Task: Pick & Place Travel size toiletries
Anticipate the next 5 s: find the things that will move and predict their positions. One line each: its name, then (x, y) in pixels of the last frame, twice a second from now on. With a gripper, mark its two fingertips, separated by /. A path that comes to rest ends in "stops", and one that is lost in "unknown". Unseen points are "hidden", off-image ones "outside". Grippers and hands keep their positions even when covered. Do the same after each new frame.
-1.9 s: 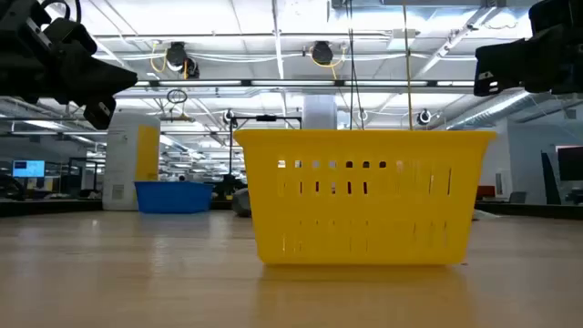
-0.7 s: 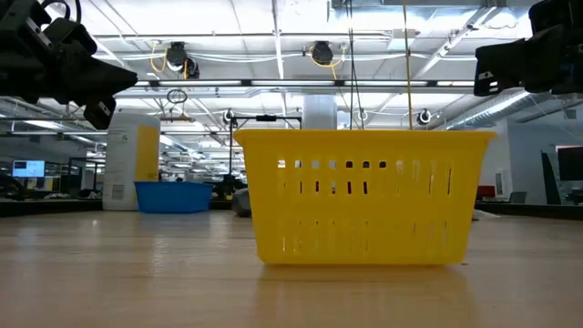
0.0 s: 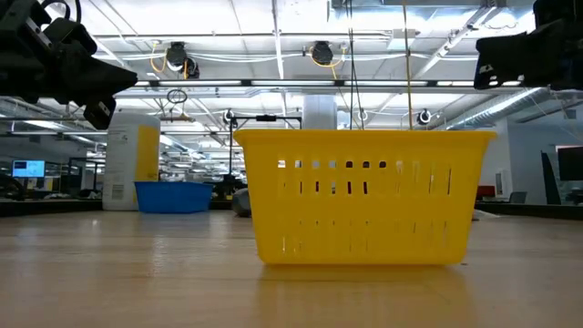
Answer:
dark Dove toiletry bottle: hidden hidden hidden hidden hidden hidden hidden (368, 89) (380, 51) (383, 37) (385, 34)
robot's left gripper: (138, 80)/(137, 79) (138, 80)/(137, 79) (138, 80)/(137, 78) (140, 73)/(139, 73) (146, 69)/(145, 68) (147, 70)/(147, 69) (143, 80)/(143, 79) outside outside (374, 11)/(379, 30) (393, 16)/(396, 27)
robot's right gripper: (478, 60)/(477, 60) (469, 55)/(468, 56) (428, 120)/(427, 123) (384, 156)/(391, 157) (401, 190)/(413, 189) (400, 209)/(409, 209) (409, 210)/(412, 210) (362, 115)/(360, 121) (377, 36)/(367, 49) (388, 25)/(376, 39) (391, 24)/(379, 39)

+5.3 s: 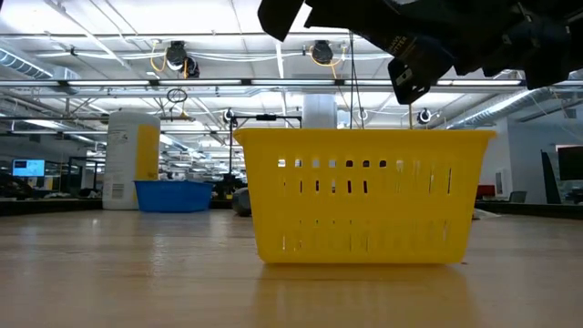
yellow plastic basket: (363, 196) (363, 196) (363, 196) (364, 195) (365, 195) (365, 195) (365, 195) (365, 195) (372, 194) (374, 194) (377, 193)
dark Dove toiletry bottle: (387, 32) (357, 41) (305, 103) (337, 158) (368, 213) (381, 235) stops
robot's left gripper: (394, 18)/(395, 22) (353, 15)/(352, 16) (310, 100)/(308, 97) (337, 130)/(327, 113) (317, 99)/(313, 87) (279, 120)/(298, 124) (298, 191)/(318, 189) (292, 206)/(320, 207) (300, 197)/(310, 209) (300, 211)/(309, 226) (301, 207)/(301, 208)
robot's right gripper: (394, 21)/(378, 41) outside outside outside outside/(410, 3) (398, 60)/(390, 83) stops

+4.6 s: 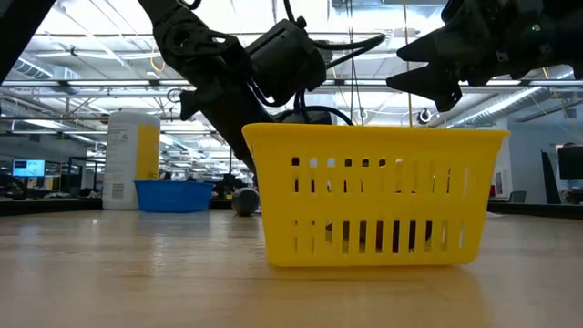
robot's left gripper: (301, 212)/(307, 224) (299, 199)/(300, 199) (315, 187)/(322, 192) (291, 206)/(308, 213) (300, 210)/(301, 210) (308, 179)/(308, 179) (315, 194)/(323, 207) (303, 208)/(307, 214) (304, 201)/(304, 201) (315, 180)/(316, 181) (303, 203)/(316, 212)
robot's right gripper: (397, 56)/(389, 80) (397, 56)/(389, 80) (397, 54)/(389, 78) (397, 56)/(389, 80) (398, 57)/(390, 81) (398, 61)/(390, 84) (398, 60)/(390, 82) (398, 60)/(390, 83) (399, 62)/(390, 85) (398, 83)/(389, 99) (396, 74)/(387, 93)

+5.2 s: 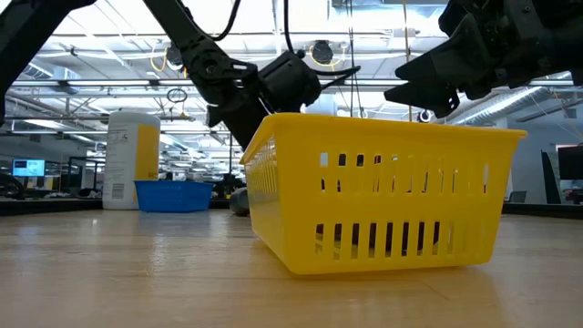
round dark blue container: hidden hidden hidden hidden (357, 137) (426, 116) (511, 91) hidden hidden hidden hidden
robot's left gripper: (306, 210)/(314, 217) (309, 207)/(309, 208) (328, 141)/(328, 141) (350, 113)/(351, 113) (361, 97)/(361, 97) (348, 57)/(353, 46) (282, 61)/(288, 59) (299, 94)/(303, 96) (302, 94)/(306, 96) (306, 99)/(310, 100) (312, 92)/(317, 92)
robot's right gripper: (396, 75)/(388, 93) (397, 77)/(388, 95) (410, 93)/(395, 100) (397, 134)/(384, 131) (380, 132)/(374, 130) (381, 124)/(379, 124) (481, 70)/(476, 72) outside outside outside outside

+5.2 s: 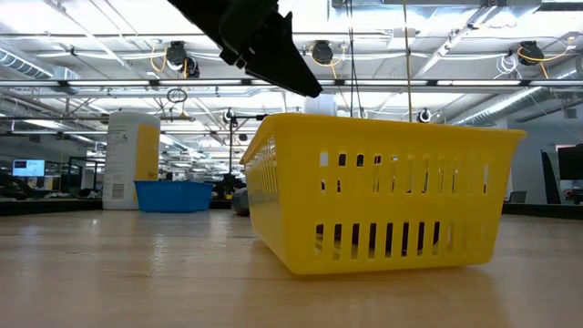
robot's left gripper: (313, 91)/(318, 91) (314, 90)/(319, 90) (315, 88)/(320, 88) (316, 88)/(321, 88) (315, 91)/(320, 90) (317, 91)/(322, 89) (319, 99)/(325, 94) (310, 97)/(315, 101) (333, 128)/(336, 132) (326, 152)/(330, 162) (321, 157)/(326, 166)
robot's right gripper: outside (488, 60)/(487, 63) (409, 100)/(410, 103) (374, 151)/(376, 152) (352, 198)/(356, 188) (362, 207)/(364, 199) (366, 199)/(366, 199) (356, 113)/(356, 113) (381, 106)/(381, 106) (389, 179)/(397, 183) (387, 201)/(388, 205)

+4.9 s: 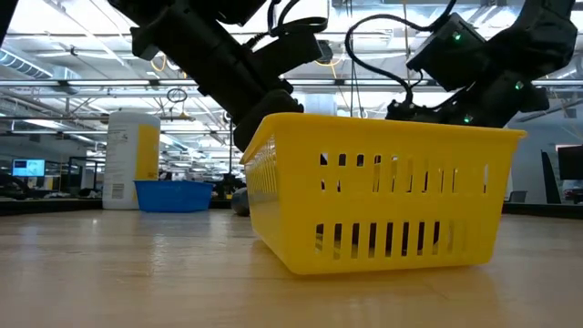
small white tube: hidden hidden hidden (338, 76) (337, 69) (314, 64) hidden hidden hidden hidden hidden
robot's left gripper: (321, 157)/(326, 166) (302, 134)/(313, 140) (299, 110)/(310, 112) (324, 80)/(332, 66) (329, 56)/(334, 40) (327, 57)/(328, 54) outside outside outside outside outside
robot's right gripper: (387, 204)/(393, 209) (389, 202)/(389, 203) (351, 145)/(351, 145) (341, 71)/(341, 71) (340, 64)/(340, 64) (341, 61)/(342, 63) (348, 34)/(348, 38) (349, 36)/(348, 40) (338, 43)/(340, 44) (331, 38)/(332, 42) (332, 41)/(333, 44)

